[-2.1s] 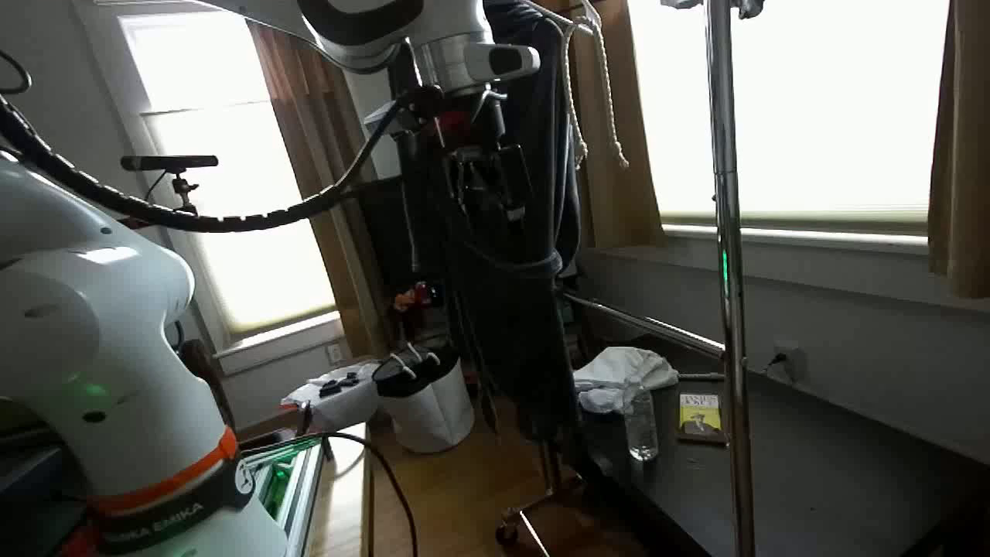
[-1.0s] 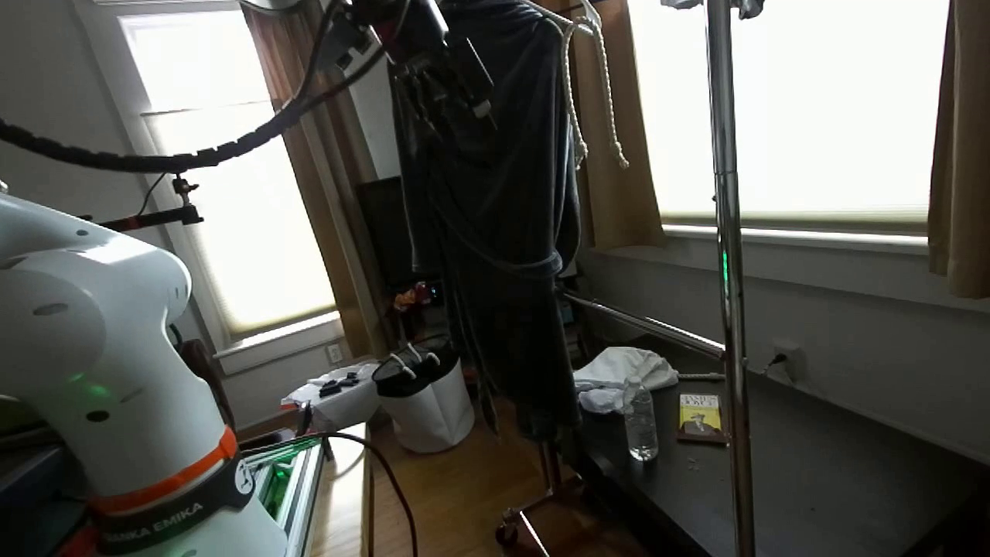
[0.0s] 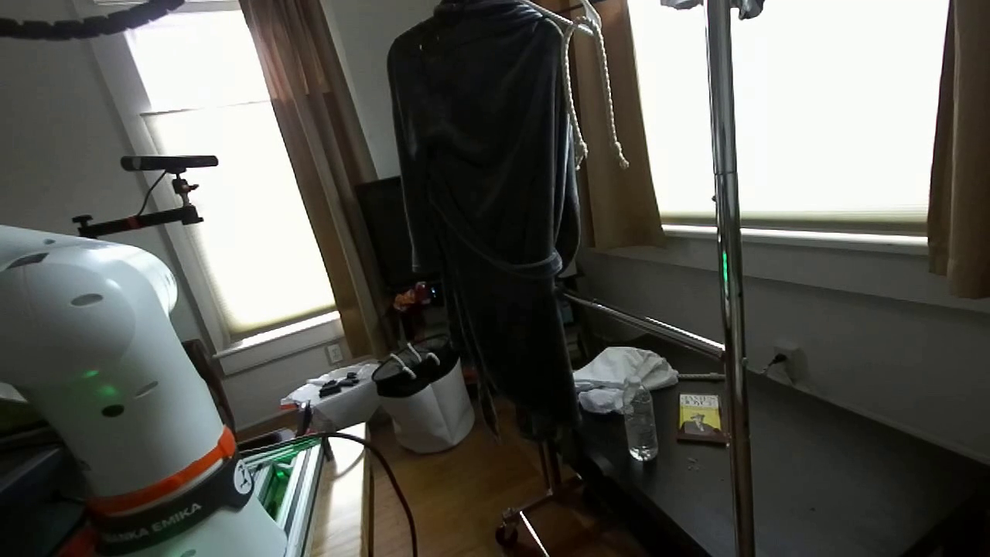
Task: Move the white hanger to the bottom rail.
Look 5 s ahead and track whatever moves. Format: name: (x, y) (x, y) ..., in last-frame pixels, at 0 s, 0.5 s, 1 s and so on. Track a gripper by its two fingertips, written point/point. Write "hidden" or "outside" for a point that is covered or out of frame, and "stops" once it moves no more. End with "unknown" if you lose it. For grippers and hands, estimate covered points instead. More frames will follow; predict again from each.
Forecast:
white plastic hanger: (569, 15) (569, 15) (569, 15) (569, 15) (569, 15) (569, 15) (569, 15) (570, 13) (583, 3) (558, 12) (534, 22)
white twisted rope: (592, 88) (592, 88) (592, 88) (592, 88) (592, 88) (592, 88) (592, 88) (588, 85) (588, 69) (589, 102) (589, 135)

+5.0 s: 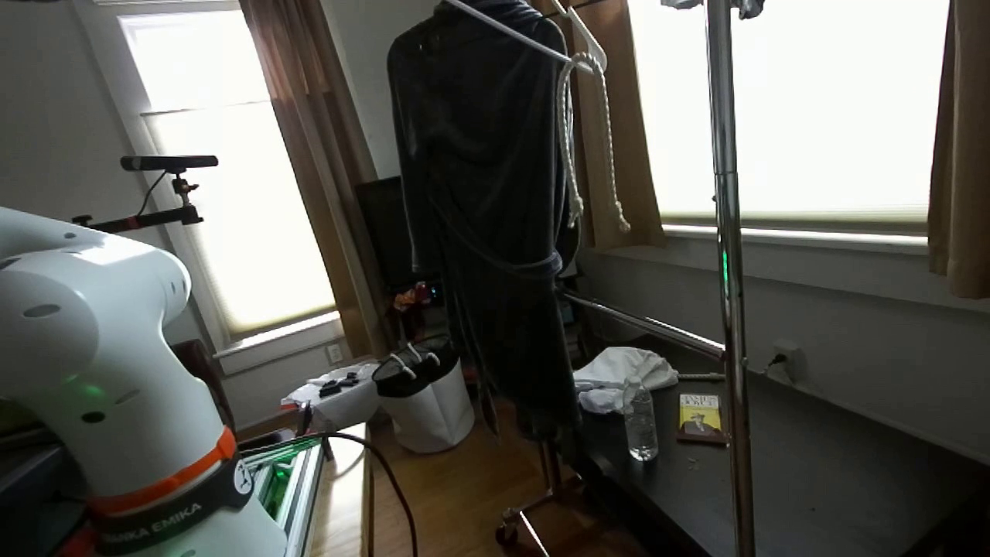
white plastic hanger: (534, 22) (505, 69) (495, 131) (499, 187) (504, 212) (541, 276) (518, 329) (536, 331) (580, 346) (592, 357) (626, 399)
white twisted rope: (589, 135) (604, 242) (569, 315) (571, 385) (565, 398) (590, 445) (551, 493) (594, 475) (625, 493) (615, 495) (676, 490)
gripper: outside (414, 18)/(414, 20) (403, 67)/(403, 69) (416, 125)/(415, 125) (426, 146)/(425, 146) (480, 220)/(479, 220) (460, 278)/(459, 277) (481, 282)/(480, 281) (528, 299)/(526, 298) (541, 318)/(540, 317) (514, 327)/(500, 314)

